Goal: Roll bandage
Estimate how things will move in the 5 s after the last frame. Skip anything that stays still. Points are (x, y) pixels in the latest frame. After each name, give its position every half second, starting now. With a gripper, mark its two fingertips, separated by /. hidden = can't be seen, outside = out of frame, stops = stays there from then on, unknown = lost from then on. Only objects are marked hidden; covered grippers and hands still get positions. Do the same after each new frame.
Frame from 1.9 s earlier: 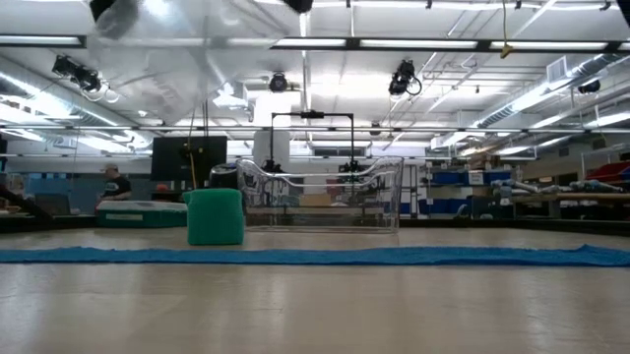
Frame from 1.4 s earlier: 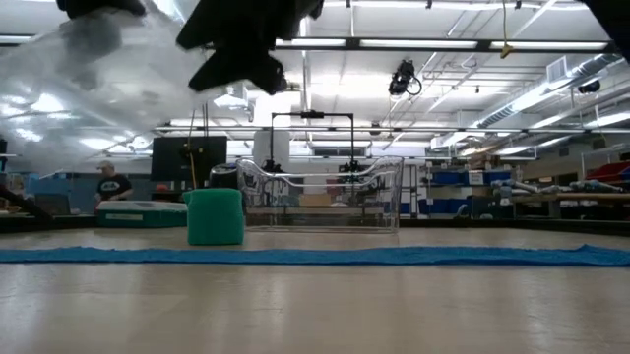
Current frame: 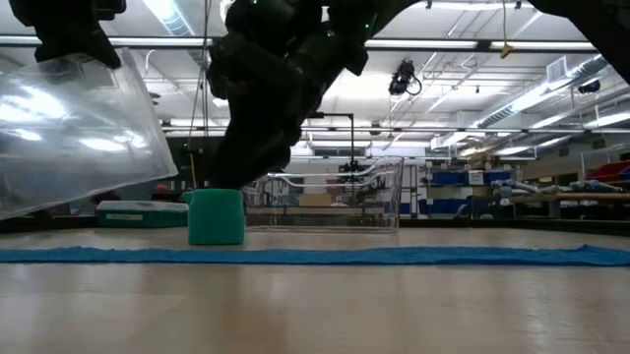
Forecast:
green bandage roll: (215, 216) (227, 211) (233, 205) (232, 200) (286, 70) hidden hidden hidden hidden hidden hidden
clear plastic bag: (69, 136) (70, 133) (72, 130) (75, 128) (162, 67) (227, 49) (277, 36) (267, 39) (259, 24) (250, 16) (263, 6)
left gripper: (118, 68)/(114, 65) (119, 65)/(116, 62) (121, 62)/(117, 59) (122, 59)/(118, 56) (176, 6)/(172, 4) outside outside outside outside outside outside
right gripper: (208, 193)/(217, 196) (225, 202)/(233, 201) (231, 205)/(238, 202) (226, 202)/(234, 200) (280, 65)/(289, 69) outside outside outside outside outside outside

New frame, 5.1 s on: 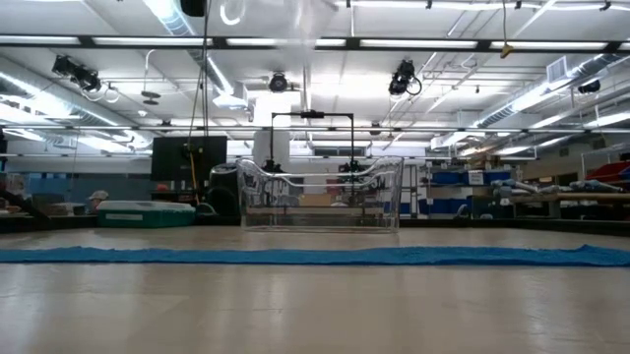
green bandage roll: hidden hidden hidden hidden hidden hidden (307, 0) (306, 0) (306, 6) (307, 9) (309, 13)
clear plastic bag: (271, 4) hidden hidden (241, 0) (240, 0) (250, 2) (267, 6) (275, 8) (280, 10) (284, 13) (289, 18)

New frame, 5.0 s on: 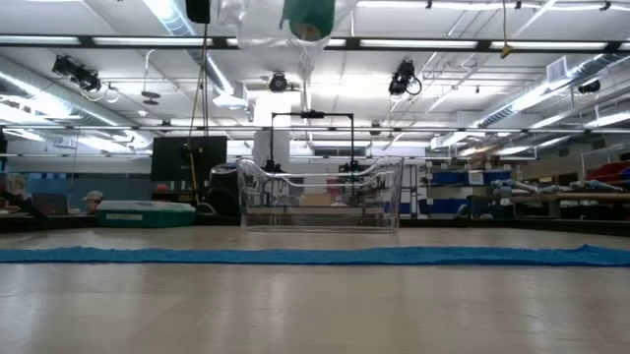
green bandage roll: (309, 13) (310, 18) (282, 25) (274, 22) (279, 20) (303, 35) (315, 98) (312, 174) (313, 192) (330, 205) (334, 208)
clear plastic bag: (289, 18) (291, 23) (274, 20) (265, 19) (267, 18) (290, 31) (310, 82) (317, 158) (324, 173) (345, 186) (350, 189)
clear plastic bin: (320, 196) (320, 196) (320, 196) (320, 196) (320, 196) (320, 196) (320, 196) (320, 196) (333, 195) stops
left gripper: outside outside outside outside outside outside (296, 31)/(294, 35) (312, 105)/(310, 109) (320, 123)/(318, 127) (344, 92)/(333, 107) (330, 28)/(320, 39)
right gripper: outside outside outside (328, 0)/(332, 5) (339, 0)/(342, 13) (339, 0)/(341, 14) (347, 0)/(350, 6) (357, 0)/(360, 9) (362, 0)/(365, 7) (365, 0)/(368, 7) (363, 23)/(369, 42)

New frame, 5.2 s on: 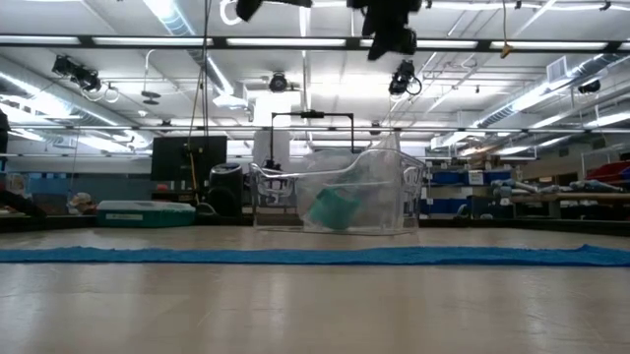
clear plastic bag: (350, 189) (350, 189) (366, 196) stops
left gripper: (320, 0)/(312, 7) outside outside outside outside outside (224, 20)/(223, 26) (198, 69)/(197, 74) (173, 124)/(171, 129) (169, 137)/(167, 143) (169, 137)/(167, 143)
right gripper: (362, 34)/(370, 59) (344, 153)/(349, 153) (373, 200)/(377, 199) (379, 114)/(383, 114) (420, 12)/(423, 13) (470, 20)/(472, 23) (515, 32)/(517, 34) (539, 39)/(541, 43) (540, 42)/(542, 46) (539, 41)/(541, 46) (530, 86)/(532, 90)

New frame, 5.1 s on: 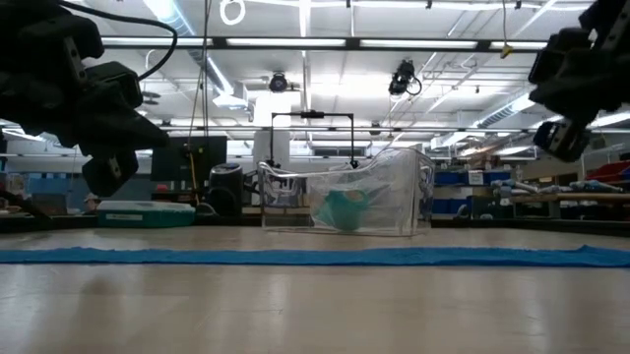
left gripper: (169, 137)/(167, 143) (158, 166)/(155, 172) (147, 195)/(144, 201) (156, 178)/(153, 184) (164, 143)/(161, 148) (164, 117)/(162, 123) (166, 100)/(164, 106) (166, 94)/(165, 99) stops
right gripper: (529, 95)/(531, 99) (522, 106)/(524, 110) (515, 117)/(517, 121) (513, 110)/(515, 114) (518, 73)/(520, 77) (520, 63)/(522, 67) stops

